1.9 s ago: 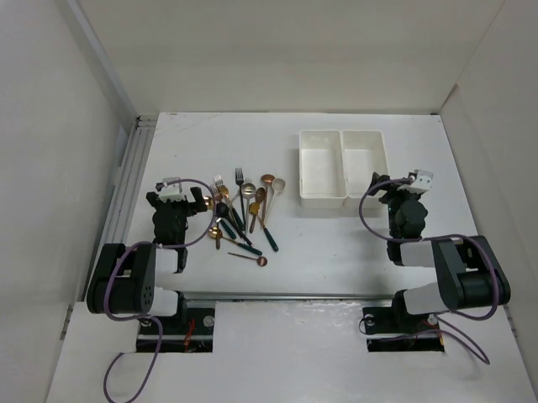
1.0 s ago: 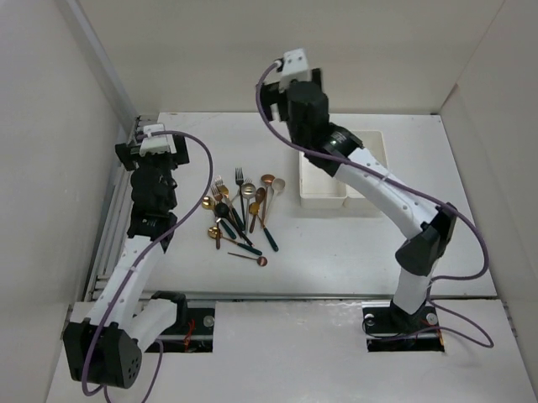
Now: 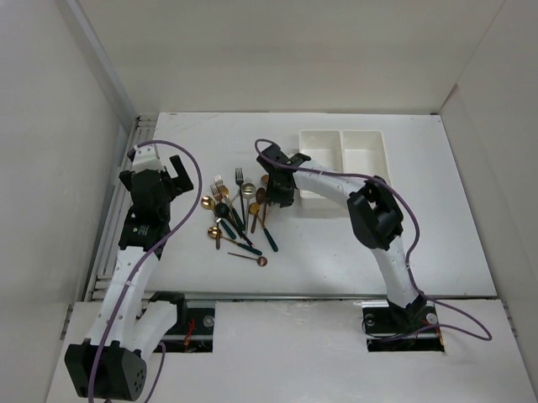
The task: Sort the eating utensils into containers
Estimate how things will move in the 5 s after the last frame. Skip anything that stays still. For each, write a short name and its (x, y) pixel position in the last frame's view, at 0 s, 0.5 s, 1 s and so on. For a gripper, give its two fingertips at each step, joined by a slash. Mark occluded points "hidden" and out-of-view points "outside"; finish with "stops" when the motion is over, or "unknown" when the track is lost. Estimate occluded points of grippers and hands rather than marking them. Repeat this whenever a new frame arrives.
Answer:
beige spoon: (273, 200) (273, 204) (311, 149) (316, 163) (318, 175) (315, 175) (317, 175) (313, 175) (319, 175) (321, 174) (316, 173)
large copper spoon: (266, 200) (264, 198) (264, 198) (264, 198) (264, 198) (264, 198) (269, 197) (272, 194) (269, 174) (277, 142) (276, 148)
robot's left gripper: (148, 180)/(182, 170) (153, 179)/(185, 171) (193, 162)/(218, 165) (258, 182)/(272, 188) (271, 198)/(278, 201) (263, 198)/(272, 202) (264, 205)/(268, 206) (267, 205)/(269, 206) (262, 175)/(264, 176) (271, 150)/(273, 151) (271, 155)/(273, 156)
robot's right gripper: (271, 204)/(280, 206) (274, 203)/(275, 203) (293, 139)/(294, 139) (319, 157)/(328, 157) (318, 160)/(332, 160) (320, 163)/(335, 163) (320, 162)/(335, 162) (322, 159)/(337, 159) (310, 148)/(327, 150) (278, 140)/(289, 148) (273, 143)/(275, 145)

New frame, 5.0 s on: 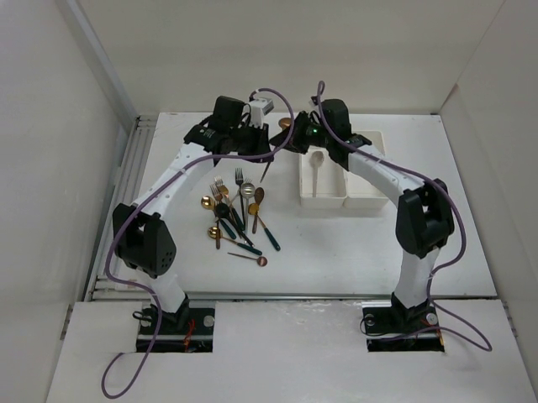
large copper spoon: (276, 149) (306, 144) (328, 174) stops
small gold spoon with green handle: (265, 227) (265, 227) (265, 227) (265, 227) (265, 227) (267, 226) (293, 190) (366, 146) (340, 165) (332, 171) (332, 171)
robot's left gripper: (271, 157)/(273, 158) (255, 160)/(281, 166) (225, 146)/(255, 152) (192, 130)/(226, 130) (138, 147)/(175, 140) (133, 160)/(169, 151) (136, 162)/(172, 154) (133, 162)/(168, 153) (134, 163)/(169, 154) (135, 166)/(170, 156) (137, 171)/(172, 161)
robot's right gripper: (271, 142)/(271, 142) (303, 138)/(303, 138) (327, 165)/(332, 165) (290, 160)/(317, 156) (263, 237)/(279, 229) (269, 234)/(269, 234) (272, 176)/(273, 176) (366, 155)/(368, 155) (333, 160)/(338, 160) (286, 159)/(309, 161) (257, 204)/(274, 205)

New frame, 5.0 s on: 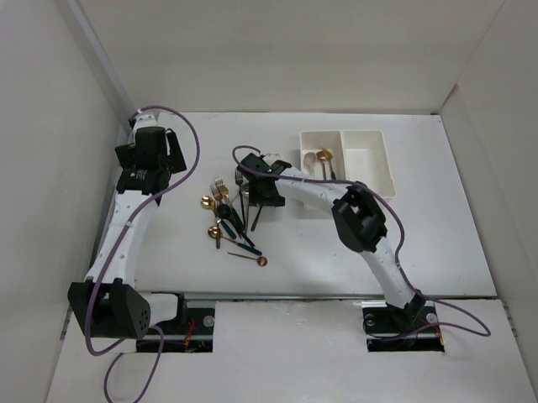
dark wooden spoon: (261, 209) (263, 212) (270, 189) (303, 183) (316, 181) stops
silver spoon: (248, 207) (248, 207) (248, 207) (248, 207) (248, 207) (249, 207) (250, 209) (264, 196) (309, 144) (314, 162) (314, 174)
robot's left gripper: (137, 171)/(172, 161) (138, 171)/(172, 161) (189, 172)/(214, 169) (233, 186)/(256, 190) (245, 202)/(254, 204) (245, 205)/(253, 208) (251, 208)/(254, 209) (261, 189)/(263, 189) (312, 132)/(313, 132) (323, 149)/(327, 149) (298, 139)/(323, 139)
robot's right gripper: (257, 204)/(274, 205) (263, 210)/(263, 210) (273, 168)/(273, 168) (321, 155)/(325, 155) (322, 146)/(341, 146) (328, 151)/(348, 152) (334, 147)/(355, 148) (340, 144)/(361, 146) (354, 134)/(376, 140) (356, 141)/(379, 148) (324, 156)/(350, 158)

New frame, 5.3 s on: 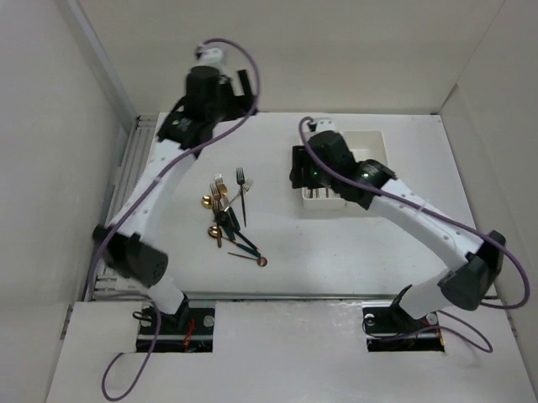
black fork: (242, 196) (242, 196) (239, 196) (251, 168) (312, 143) (367, 161) (367, 171) (367, 171) hidden (367, 171) (367, 171)
silver fork: (234, 200) (234, 200) (234, 200) (234, 202) (234, 204) (234, 204) (233, 204) (234, 184) (237, 139) (243, 129) (253, 139)
robot's left gripper: (225, 105)/(255, 100) (124, 167)/(152, 149) (126, 163)/(154, 145) (136, 159)/(164, 144) (192, 161)/(217, 169) (217, 178)/(228, 200) (230, 196)/(235, 212) (234, 204)/(235, 205) (249, 146)/(251, 147) (246, 133)/(248, 133) (252, 145)/(254, 145)
robot's right gripper: (291, 176)/(309, 174) (238, 198)/(253, 195) (239, 204)/(242, 203) (249, 197)/(249, 197) (328, 117)/(328, 117) (371, 163)/(371, 163) (367, 160)/(376, 159) (373, 138)/(383, 138) (325, 138)/(352, 138) (242, 161)/(265, 160) (242, 162)/(258, 161)

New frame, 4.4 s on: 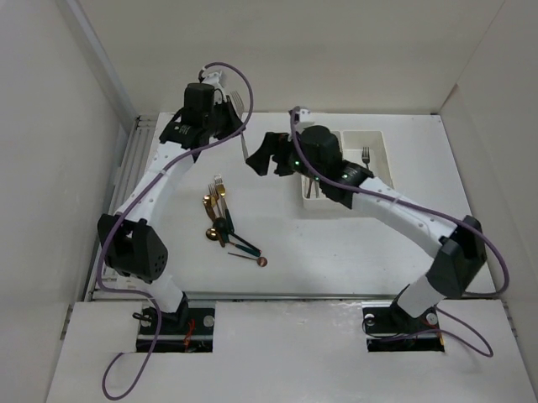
silver fork: (240, 127) (251, 137) (261, 146) (327, 156) (362, 170) stops
black spoon: (237, 234) (237, 234) (237, 234) (237, 234) (237, 234) (237, 234) (237, 234) (237, 234) (240, 233) (243, 213) (250, 201)
robot's left gripper: (243, 127)/(245, 126) (250, 145)/(252, 144) (246, 151)/(265, 145) (206, 138)/(239, 137) (197, 188)/(227, 194) (222, 197)/(237, 217) (216, 209)/(230, 228) (215, 221)/(227, 234) (219, 221)/(226, 229) (223, 197)/(231, 206) (228, 189)/(235, 197)
robot's right gripper: (248, 159)/(271, 156) (242, 159)/(259, 159) (253, 163)/(253, 163) (355, 139)/(355, 139) (362, 175)/(376, 174) (356, 156)/(377, 155) (327, 175)/(347, 170) (328, 175)/(348, 170) (328, 175)/(348, 170) (279, 193)/(296, 183) (250, 208)/(263, 199)

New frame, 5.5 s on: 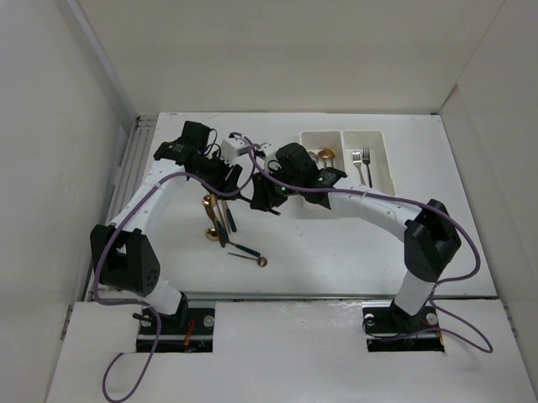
black spoon: (250, 201) (252, 197) (290, 160) (320, 175) (324, 180) stops
robot's left gripper: (228, 189)/(236, 197) (230, 182)/(238, 190) (202, 156)/(232, 166) (190, 183)/(216, 187) (212, 207)/(223, 209) (222, 206)/(229, 208) (226, 203)/(232, 205) (225, 207)/(230, 209) (230, 208)/(236, 210) stops
robot's right gripper: (250, 207)/(258, 201) (254, 203)/(255, 202) (291, 165)/(293, 165) (332, 170)/(334, 171) (326, 161)/(339, 162) (322, 164)/(336, 165) (323, 166)/(337, 167) (326, 168)/(340, 170) (336, 167)/(350, 169) (338, 164)/(353, 167) (341, 160)/(356, 163)

